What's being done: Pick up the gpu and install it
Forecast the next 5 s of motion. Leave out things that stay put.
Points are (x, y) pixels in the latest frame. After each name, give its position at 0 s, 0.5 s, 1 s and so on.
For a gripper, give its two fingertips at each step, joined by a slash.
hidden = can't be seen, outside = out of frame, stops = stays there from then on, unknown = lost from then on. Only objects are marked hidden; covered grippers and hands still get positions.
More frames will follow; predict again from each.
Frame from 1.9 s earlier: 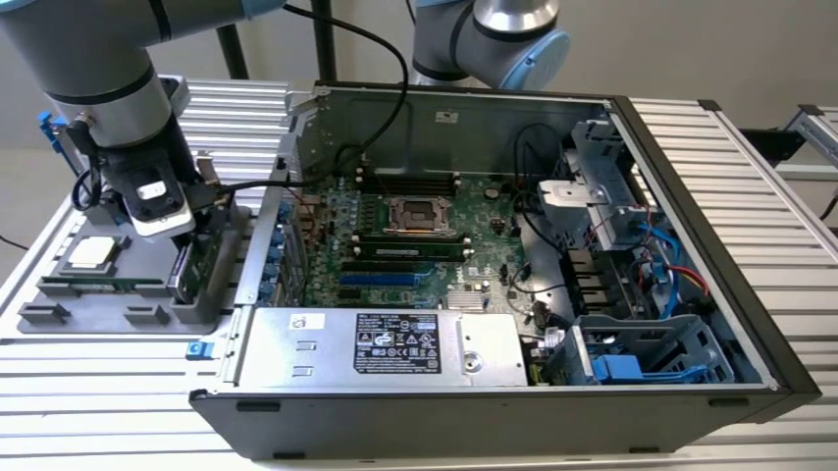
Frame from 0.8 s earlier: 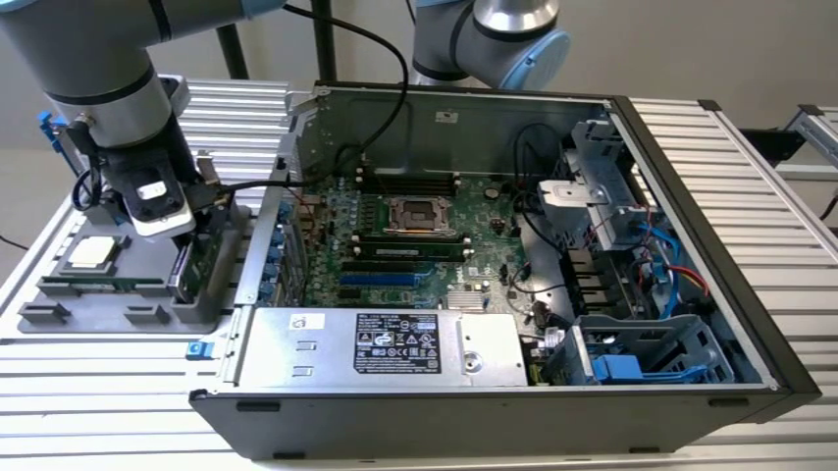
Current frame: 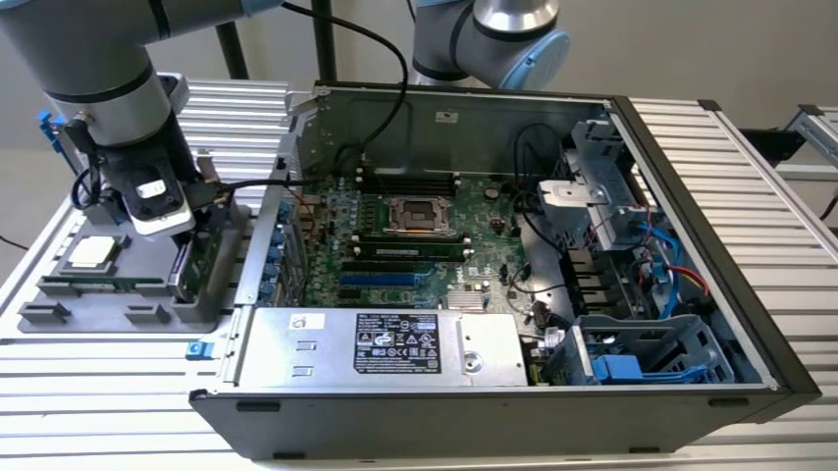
green graphics card: (200, 253) (198, 248) (196, 244) (194, 241) (192, 238) (192, 236) (191, 233) (189, 231) (188, 229) stops
gripper: (193, 247)/(193, 247) (191, 243)/(191, 243) (189, 238)/(189, 238) (187, 234)/(187, 234) (185, 231)/(185, 231) (185, 230)/(185, 230) (184, 228)/(184, 228) (182, 225)/(182, 225) (181, 222)/(181, 222) stops

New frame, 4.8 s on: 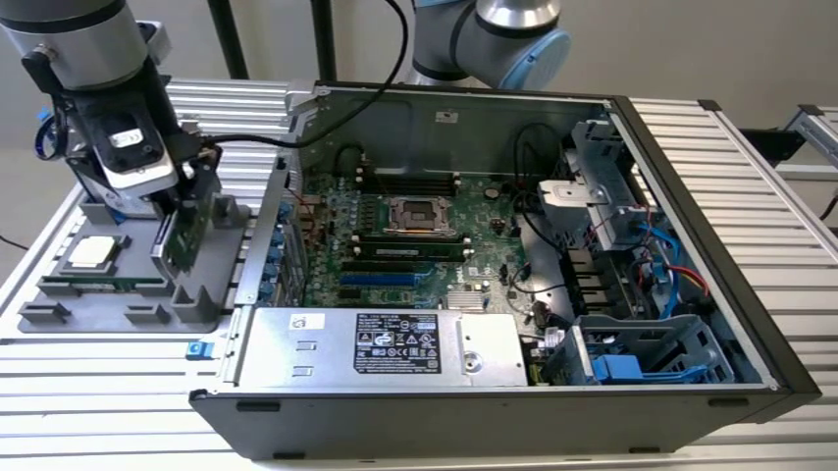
green graphics card: (186, 225) (185, 223) (184, 221) (183, 220) (182, 218) (181, 217) (181, 216) (181, 215) stops
gripper: (179, 218)/(179, 218) (178, 216)/(178, 216) (177, 215)/(177, 215) (176, 213)/(176, 213) (175, 211)/(175, 211) (175, 210)/(175, 210) (174, 209)/(174, 209) (174, 208)/(174, 208) (173, 206)/(173, 206) stops

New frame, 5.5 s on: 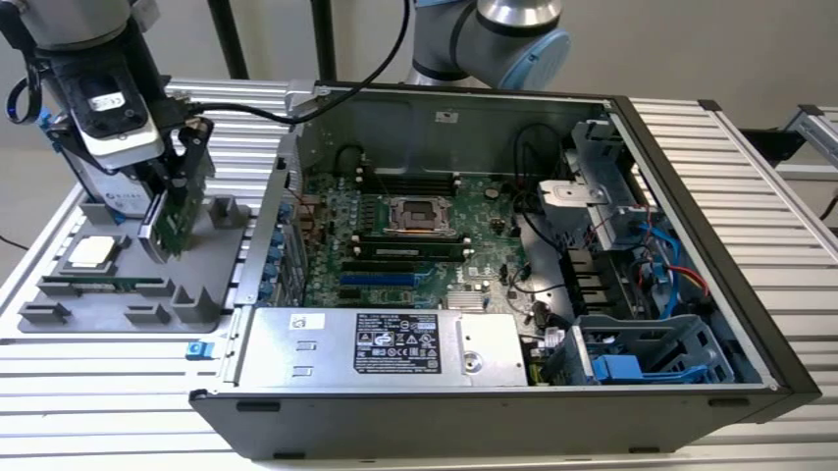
green graphics card: (177, 207) (175, 203) (174, 200) (172, 197) (171, 194) (169, 191) (168, 188) (166, 184) (164, 180) (162, 175) (160, 171)
gripper: (169, 200)/(169, 200) (168, 196)/(168, 196) (166, 193)/(166, 193) (165, 191)/(165, 191) (163, 188)/(163, 188) (162, 185)/(162, 185) (160, 181)/(160, 181) (158, 177)/(158, 177) (156, 173)/(156, 173) (154, 169)/(154, 169) (152, 165)/(152, 165)

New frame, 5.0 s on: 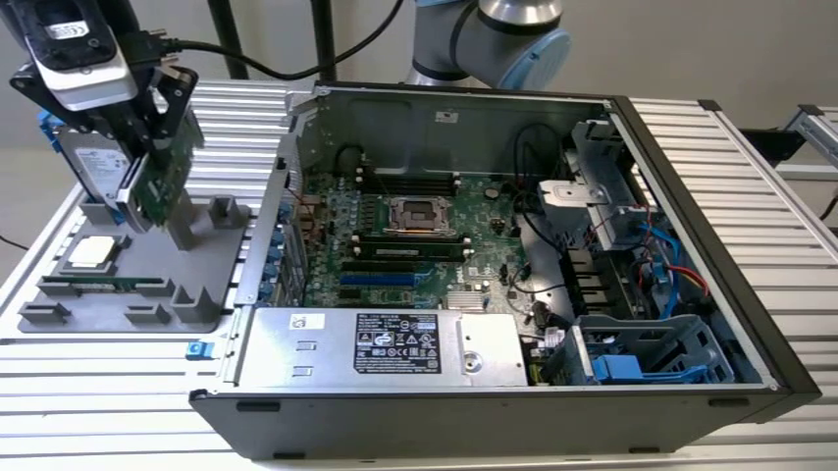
green graphics card: (160, 171) (158, 167) (156, 162) (153, 157) (151, 153) (149, 149) (147, 145) (145, 141) (143, 136) (141, 132) (140, 128)
gripper: (152, 165)/(152, 165) (150, 161)/(150, 161) (148, 156)/(147, 156) (146, 152)/(146, 152) (143, 148)/(143, 148) (141, 144)/(141, 144) (139, 141)/(139, 141) (138, 137)/(138, 137) (136, 133)/(136, 133) (133, 128)/(133, 128) (131, 124)/(131, 124)

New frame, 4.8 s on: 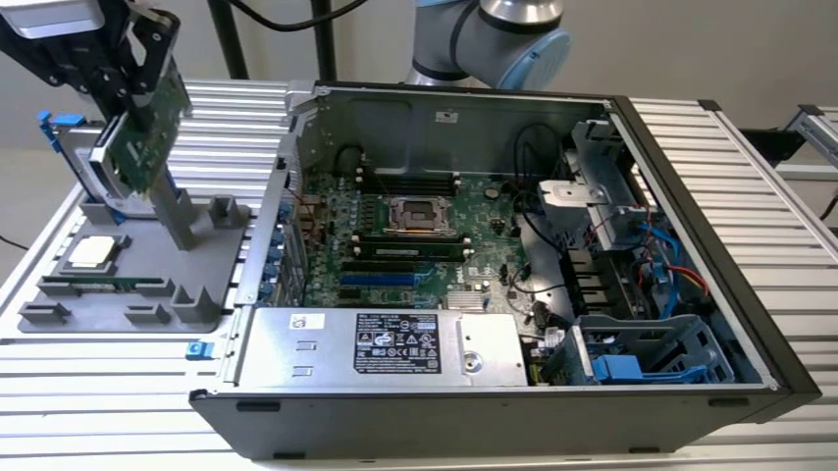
green graphics card: (140, 130) (139, 126) (137, 123) (136, 120) (134, 117) (134, 115) (140, 115) (147, 115) (155, 115) (165, 115) (174, 115)
gripper: (132, 126)/(132, 126) (130, 122)/(130, 122) (128, 119)/(128, 119) (127, 115)/(127, 115) (125, 112)/(125, 112) (124, 110)/(124, 110) (127, 110)/(127, 110) (136, 110)/(136, 110) (146, 110)/(146, 110) (157, 111)/(157, 111) (167, 111)/(167, 111)

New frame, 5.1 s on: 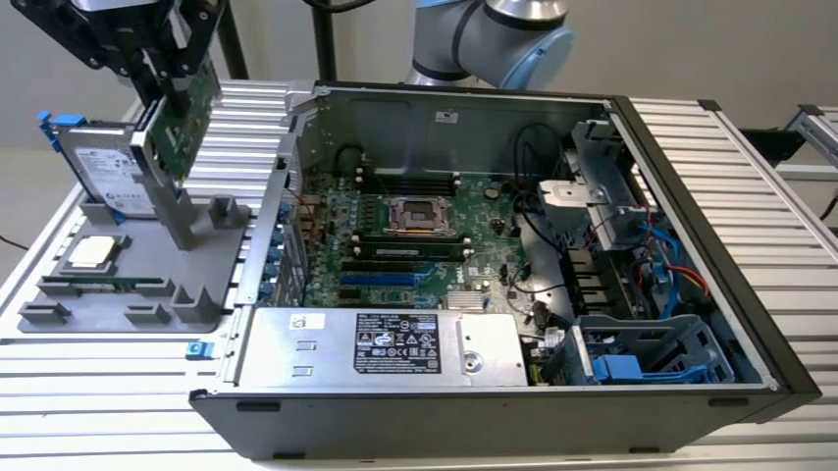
green graphics card: (175, 115) (185, 116) (194, 117) (203, 118) (213, 118) (221, 119) (232, 120) (243, 121) (253, 121) (264, 122) (275, 122)
gripper: (169, 111)/(169, 111) (179, 111)/(179, 111) (189, 112)/(189, 112) (198, 112)/(198, 112) (208, 112)/(208, 112) (217, 113)/(217, 113) (227, 113)/(227, 113) (238, 113)/(238, 113) (249, 114)/(249, 114) (260, 114)/(260, 114) (272, 114)/(272, 114)

